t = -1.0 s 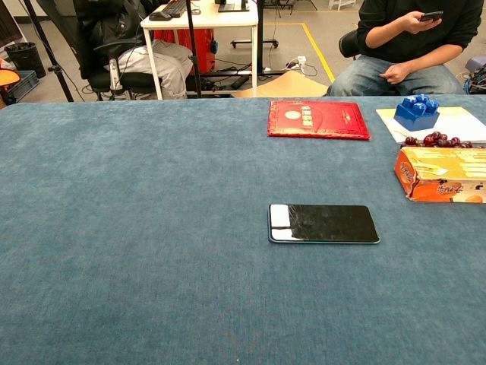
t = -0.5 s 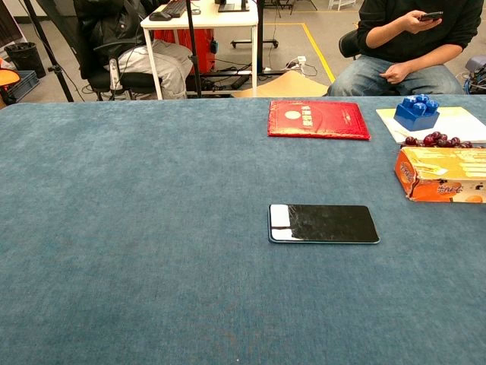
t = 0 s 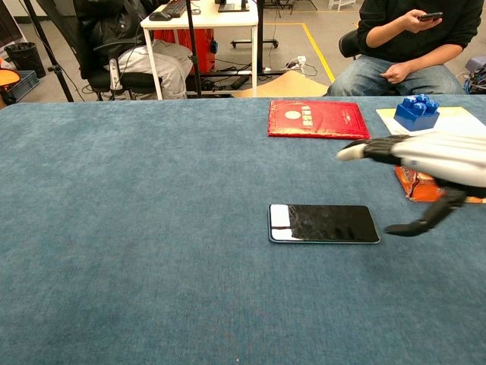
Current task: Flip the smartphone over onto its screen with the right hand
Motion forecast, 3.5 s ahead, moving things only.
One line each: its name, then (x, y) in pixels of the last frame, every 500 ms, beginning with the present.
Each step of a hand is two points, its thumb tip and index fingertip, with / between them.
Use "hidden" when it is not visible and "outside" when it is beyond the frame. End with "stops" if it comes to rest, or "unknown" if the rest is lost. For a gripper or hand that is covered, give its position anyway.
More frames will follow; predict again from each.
light blue smartphone: (323, 224) (323, 224) (323, 224) (323, 222) (318, 217) (330, 227) (334, 233) (334, 233)
white and black robot hand: (385, 230)/(337, 156) (325, 244)/(285, 179) (318, 250)/(281, 190) (315, 246)/(283, 196) (313, 235)/(282, 202) (305, 218)/(280, 218) (316, 179)/(301, 186) (317, 132)/(298, 79)

